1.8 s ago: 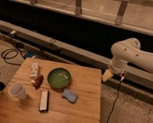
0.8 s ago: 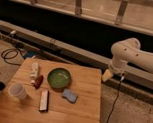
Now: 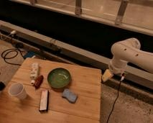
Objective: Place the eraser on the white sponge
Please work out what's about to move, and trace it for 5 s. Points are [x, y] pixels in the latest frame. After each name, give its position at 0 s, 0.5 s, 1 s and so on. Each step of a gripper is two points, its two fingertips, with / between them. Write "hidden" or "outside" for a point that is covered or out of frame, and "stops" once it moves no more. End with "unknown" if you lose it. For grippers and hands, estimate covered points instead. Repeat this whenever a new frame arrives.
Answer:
robot's right gripper: [104, 80]/[118, 72] [103, 79]/[117, 71] [85, 80]/[100, 70] [66, 84]/[80, 73] [66, 84]/[81, 73] [61, 89]/[75, 77] [47, 95]/[62, 82] [41, 94]/[57, 81] [40, 96]/[56, 83] [40, 103]/[55, 92] [37, 108]/[53, 97]

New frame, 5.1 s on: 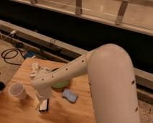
black and white rectangular eraser: [44, 101] [44, 101] [44, 101] [44, 101] [44, 101] [45, 100] [45, 99] [42, 96] [46, 91] [53, 89] [59, 89]
robot's right gripper: [36, 109]/[53, 98] [34, 109]/[50, 97] [34, 109]/[50, 98] [38, 106]/[54, 96] [39, 106]/[54, 97] [42, 104]/[52, 99] [47, 101]/[48, 100] [44, 99]/[45, 98] [46, 93]/[47, 93] [59, 91]/[60, 90] [65, 91]/[66, 90]

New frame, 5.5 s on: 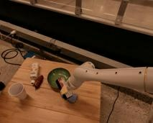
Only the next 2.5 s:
black and white rectangular eraser: [65, 88] [69, 90] [71, 91] [71, 92] [71, 92] [72, 93]
robot's right gripper: [65, 91]/[66, 90] [70, 91]/[71, 91] [72, 93]/[73, 93] [71, 95]/[73, 94] [67, 96]/[78, 92] [65, 97]/[79, 91]

